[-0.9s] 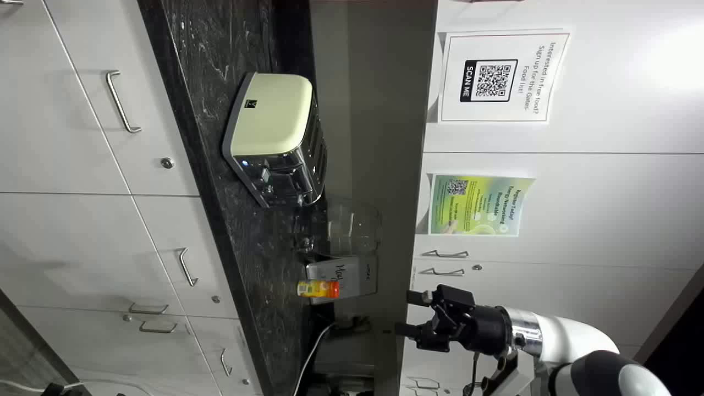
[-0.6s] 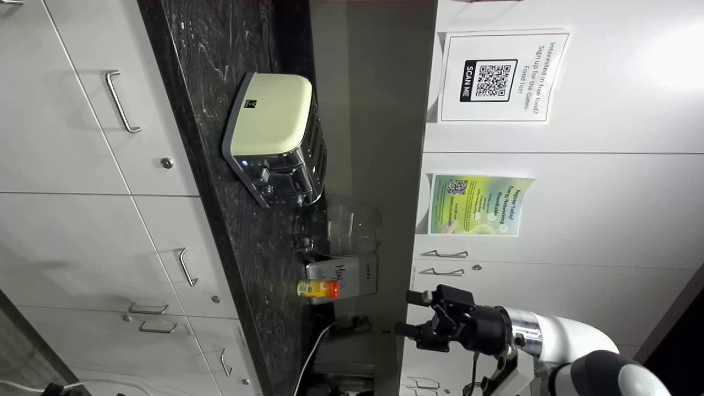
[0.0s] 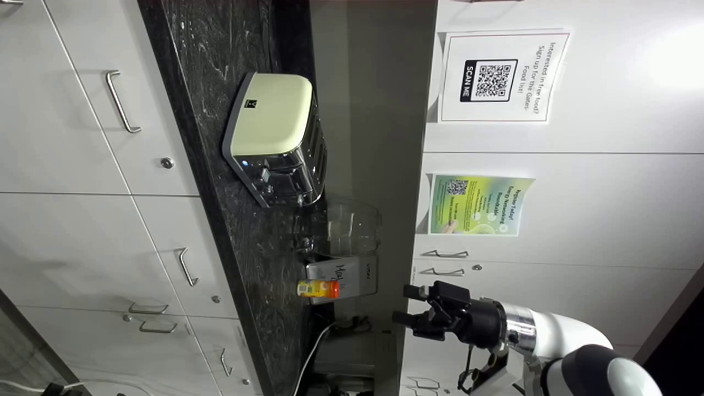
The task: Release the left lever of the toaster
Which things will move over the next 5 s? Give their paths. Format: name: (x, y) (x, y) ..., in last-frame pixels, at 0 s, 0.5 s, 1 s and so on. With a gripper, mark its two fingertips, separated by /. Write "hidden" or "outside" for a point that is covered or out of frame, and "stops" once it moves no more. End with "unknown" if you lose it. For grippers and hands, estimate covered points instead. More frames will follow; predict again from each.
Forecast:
gripper: (394, 313)/(404, 290) (378, 288)/(379, 272) (348, 272)/(343, 256) (324, 268)/(316, 253) (326, 263)/(317, 248) (313, 240)/(299, 227) (292, 225)/(274, 214) (270, 214)/(250, 202) (268, 214)/(248, 202) (266, 204)/(249, 194) (252, 194)/(247, 191)

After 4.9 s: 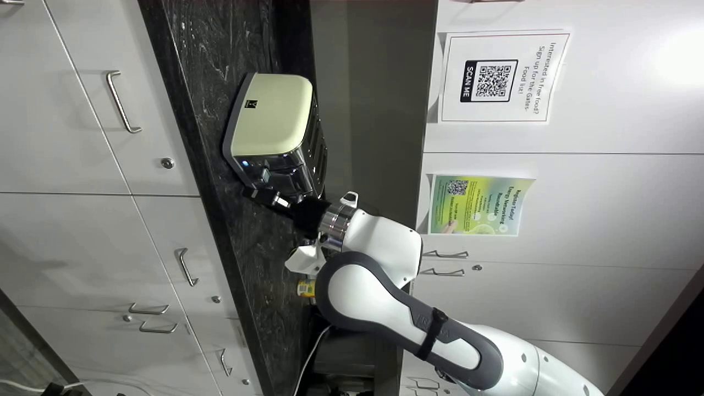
silver toaster lever: (265, 175) (265, 175) (265, 175) (265, 175) hidden hidden hidden hidden (289, 175) stops
gripper: (253, 195)/(246, 191) (247, 187)/(246, 187) (244, 187)/(244, 187) (249, 181)/(248, 181) (247, 173)/(247, 173) (247, 169)/(246, 169) (244, 167)/(244, 166) (243, 165)/(243, 165) (245, 169)/(245, 169) (238, 189)/(238, 189) (238, 197)/(238, 197)

